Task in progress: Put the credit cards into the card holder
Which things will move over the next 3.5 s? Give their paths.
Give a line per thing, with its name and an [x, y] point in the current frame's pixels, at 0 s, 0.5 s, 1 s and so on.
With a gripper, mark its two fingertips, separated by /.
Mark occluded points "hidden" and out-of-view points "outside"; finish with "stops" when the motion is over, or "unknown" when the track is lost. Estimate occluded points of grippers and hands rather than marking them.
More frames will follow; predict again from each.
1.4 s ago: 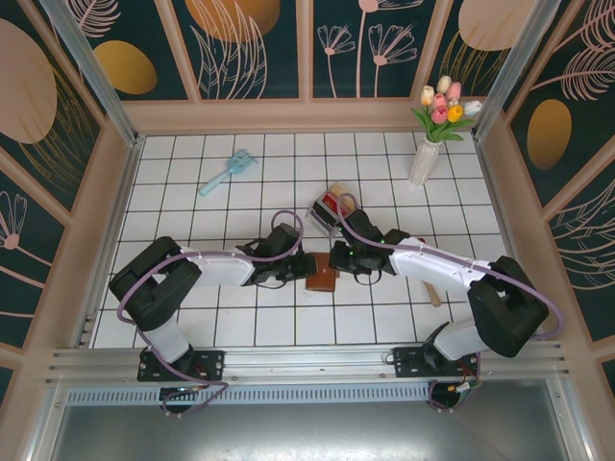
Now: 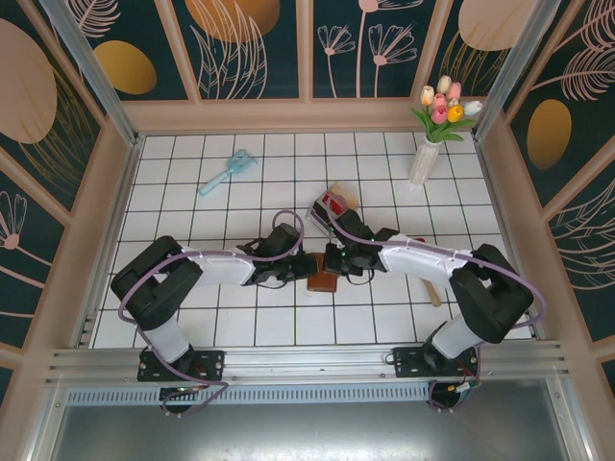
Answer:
robot's left gripper: [308, 271]/[315, 269] [309, 271]/[315, 269] [309, 271]/[315, 269] [309, 270]/[314, 269] [309, 270]/[314, 269] [310, 270]/[315, 268] [308, 269]/[319, 267] [202, 212]/[236, 200]
robot's right gripper: [327, 267]/[327, 267] [326, 270]/[326, 270] [324, 270]/[324, 270] [324, 271]/[325, 271] [324, 272]/[325, 272] [323, 262]/[328, 263] [343, 247]/[351, 249] [431, 219]/[463, 232]

